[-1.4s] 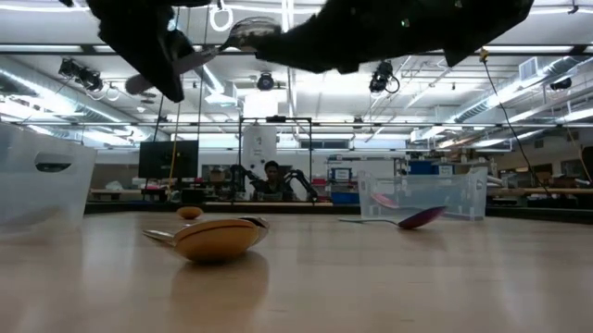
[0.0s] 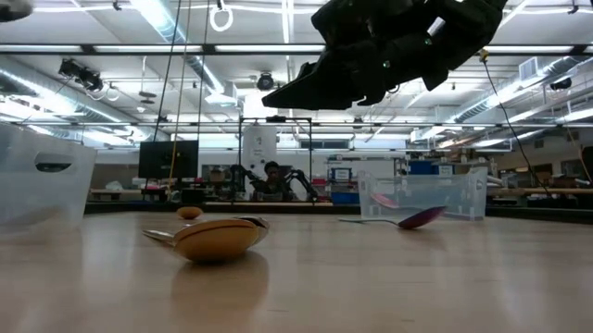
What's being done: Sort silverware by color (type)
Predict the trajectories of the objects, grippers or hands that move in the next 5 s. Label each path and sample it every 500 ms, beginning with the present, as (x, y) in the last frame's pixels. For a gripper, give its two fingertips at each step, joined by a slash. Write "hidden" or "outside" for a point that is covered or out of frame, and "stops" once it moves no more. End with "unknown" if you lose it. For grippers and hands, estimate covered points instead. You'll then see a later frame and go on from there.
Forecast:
robot's left gripper: outside outside outside outside outside (40, 116)/(11, 105) (145, 133)/(129, 130) (233, 127)/(218, 128) (236, 194)/(219, 196) (256, 217)/(235, 226) (254, 227)/(232, 236)
robot's right gripper: (269, 101)/(264, 102) (270, 102)/(265, 103) (271, 97)/(265, 100) (272, 99)/(265, 101) (279, 109)/(271, 112) (284, 136)/(279, 137) (297, 135)/(291, 139) (352, 196)/(346, 192) (372, 154)/(369, 148) (372, 158)/(369, 152) (368, 155)/(365, 150)

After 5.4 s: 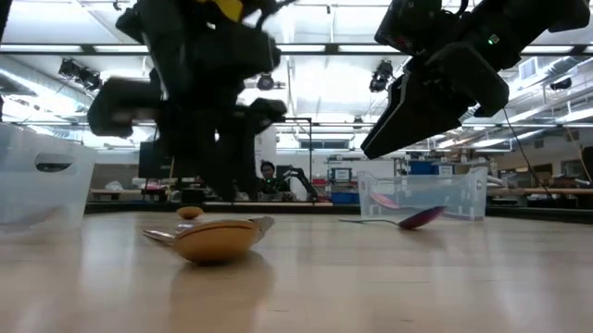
silver spoon with lavender handle: (244, 228) (244, 228) (245, 231) (233, 181) (221, 131) (209, 81) (139, 22) (66, 41) (14, 36) hidden hidden
robot's left gripper: (253, 194)/(234, 199) (233, 208)/(210, 211) (215, 239)/(196, 243) (196, 242)/(184, 243) (204, 167)/(195, 166) (176, 107)/(166, 100) (90, 36)/(78, 18) outside outside outside outside
robot's right gripper: (368, 154)/(364, 150) (364, 150)/(360, 145) (362, 148)/(358, 144) (351, 148)/(347, 142) (340, 153)/(338, 146) (325, 149)/(324, 143) (310, 141)/(309, 138) (303, 138)/(303, 137) (300, 136)/(301, 135) stops

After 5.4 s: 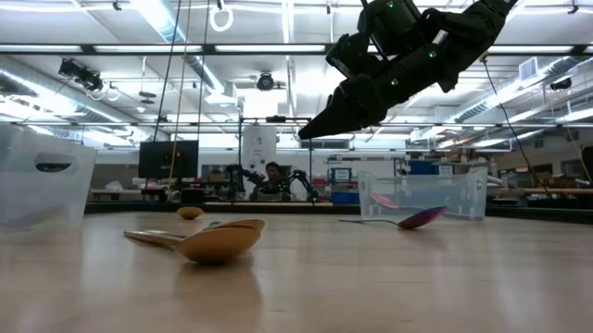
robot's left gripper: outside outside outside outside (57, 128)/(36, 122) (50, 151)/(21, 142) (66, 105)/(39, 90) (194, 100)/(176, 97) (229, 140)/(209, 139) (202, 215)/(175, 216) (191, 231)/(161, 233)
robot's right gripper: (300, 134)/(299, 134) (300, 134)/(300, 134) (304, 138)/(303, 139) (320, 153)/(318, 156) (332, 155)/(329, 158) (339, 160)/(336, 160) (329, 153)/(327, 153) (329, 153)/(326, 153) (346, 161)/(340, 163) (361, 167)/(356, 169) (373, 167)/(369, 169)

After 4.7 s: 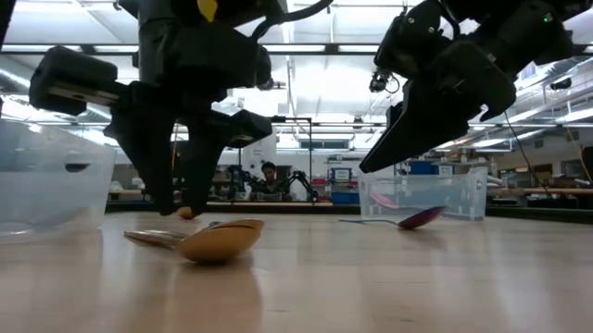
silver spoon with lavender handle: (219, 228) (219, 228) (219, 228) (281, 225) stops
gold spoon: (205, 243) (207, 243) (209, 243) (261, 248) (261, 248) (261, 248) (261, 248) (250, 249) (235, 249) (228, 250) (228, 250)
gold spoon: (208, 236) (211, 236) (214, 236) (254, 238) (245, 232) (246, 234) (251, 238) (243, 239) (231, 239) (215, 204) (204, 103)
robot's left gripper: (197, 215)/(168, 215) (198, 234)/(170, 237) (199, 237)/(173, 241) (172, 261)/(169, 262) (187, 222)/(184, 223) (191, 202)/(190, 202) (243, 213)/(229, 216) (251, 230)/(235, 235) (226, 262)/(223, 263) (217, 210)/(216, 211) (207, 110)/(206, 109)
robot's right gripper: (367, 167)/(362, 169) (375, 166)/(369, 168) (367, 162)/(361, 161) (359, 158)/(352, 155) (346, 156)/(343, 151) (336, 149)/(336, 141) stops

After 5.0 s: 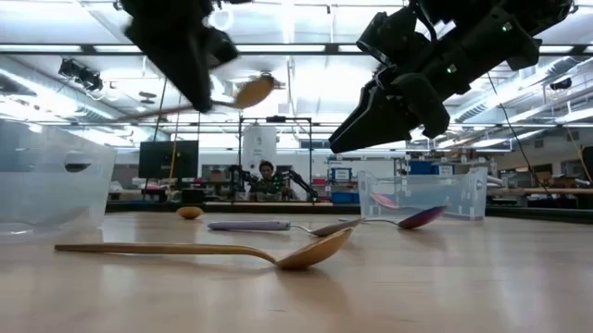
gold spoon: (204, 103) (109, 85) (72, 82) hidden hidden hidden hidden hidden (42, 219) stops
robot's left gripper: (207, 110)/(206, 109) (120, 92)/(119, 91) (60, 88)/(59, 88) (3, 132)/(2, 132) outside outside (34, 161)/(23, 161) (80, 140)/(72, 141) (129, 149)/(122, 150) (162, 164)/(153, 166) (195, 174)/(186, 178)
robot's right gripper: (333, 149)/(331, 142) (321, 139)/(320, 134) (312, 129)/(309, 126) (305, 120)/(303, 119) (306, 122)/(304, 121) (308, 125)/(306, 125) (314, 130)/(311, 131) (324, 133)/(320, 136) (342, 140)/(336, 144) (358, 147)/(353, 151) (361, 143)/(358, 148)

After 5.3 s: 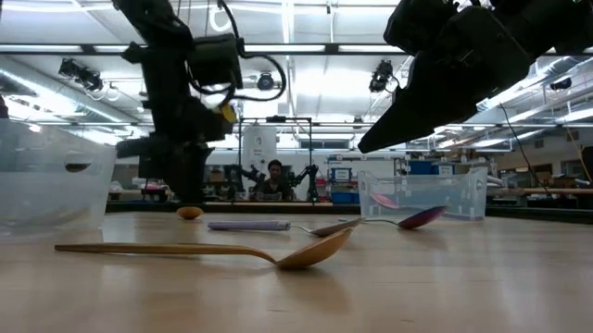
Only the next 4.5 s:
gold spoon: (190, 213) (192, 213) (194, 206) (195, 177) (181, 143) (130, 132) (100, 110) (46, 84) (20, 112) hidden
robot's left gripper: (199, 195)/(188, 201) (192, 211)/(181, 219) (189, 213)/(188, 214) (203, 170)/(203, 171) (193, 132)/(193, 132) (142, 122)/(142, 122) (113, 99)/(113, 99) (54, 76)/(55, 76) (9, 105)/(9, 105) (13, 168)/(13, 169)
robot's right gripper: (364, 144)/(360, 149) (365, 145)/(362, 150) (365, 146)/(361, 149) (351, 154)/(350, 151) (333, 156)/(335, 151) (309, 137)/(312, 135) (301, 132)/(304, 131) (299, 129)/(302, 129) (298, 125)/(300, 126) (298, 125)/(299, 126)

